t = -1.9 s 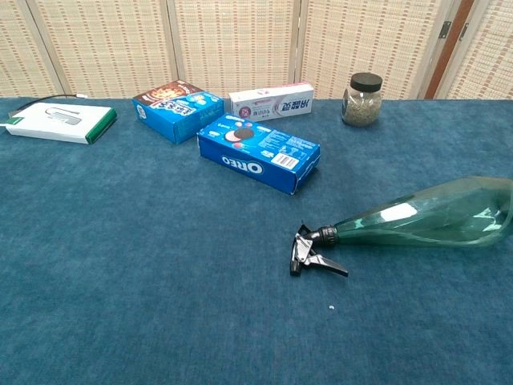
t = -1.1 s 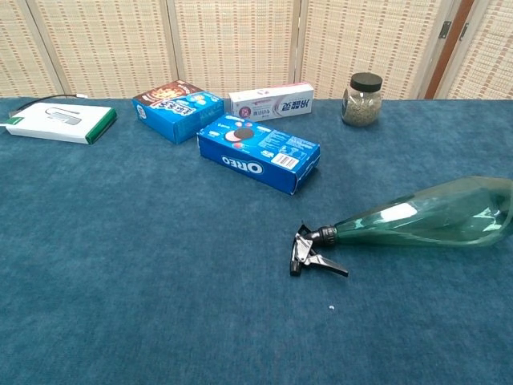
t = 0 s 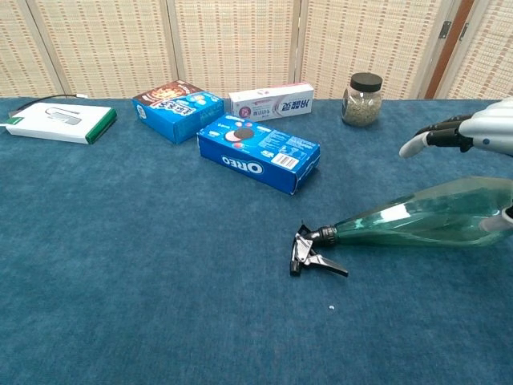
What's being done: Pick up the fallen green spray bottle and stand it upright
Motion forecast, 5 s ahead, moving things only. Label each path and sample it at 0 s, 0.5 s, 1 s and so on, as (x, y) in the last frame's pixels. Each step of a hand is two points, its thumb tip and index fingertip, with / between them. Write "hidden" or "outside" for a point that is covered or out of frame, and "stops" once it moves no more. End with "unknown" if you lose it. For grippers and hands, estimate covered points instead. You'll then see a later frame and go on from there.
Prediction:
green spray bottle: (423, 221) (423, 221) (423, 221) (423, 221) (419, 222) (418, 195) (429, 151) (446, 124) (454, 124) (450, 129) (447, 132)
five-fingered robot hand: (483, 227)/(402, 154) (454, 241)/(378, 179) (431, 249)/(360, 191) (413, 252)/(355, 206) (402, 247)/(360, 208) (396, 211)/(367, 164) (408, 161)/(406, 101) (434, 124)/(465, 62) (448, 116)/(496, 67) (446, 117)/(499, 77) (445, 118)/(497, 79)

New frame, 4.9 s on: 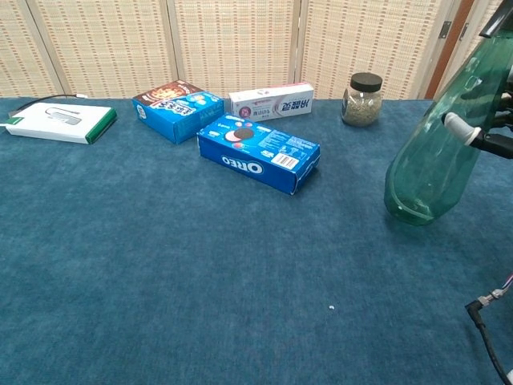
green spray bottle: (447, 132) (447, 132) (440, 135) (431, 147) (427, 146) (419, 139) (414, 136) (411, 135) (408, 135) stops
five-fingered robot hand: (445, 118)/(497, 79) (444, 118)/(497, 79) (440, 122)/(495, 76) (430, 132)/(494, 62) (418, 135)/(479, 54) (404, 126)/(463, 31) (404, 123)/(463, 16) (419, 113)/(473, 14) (437, 126)/(486, 15) (459, 138)/(503, 17) outside

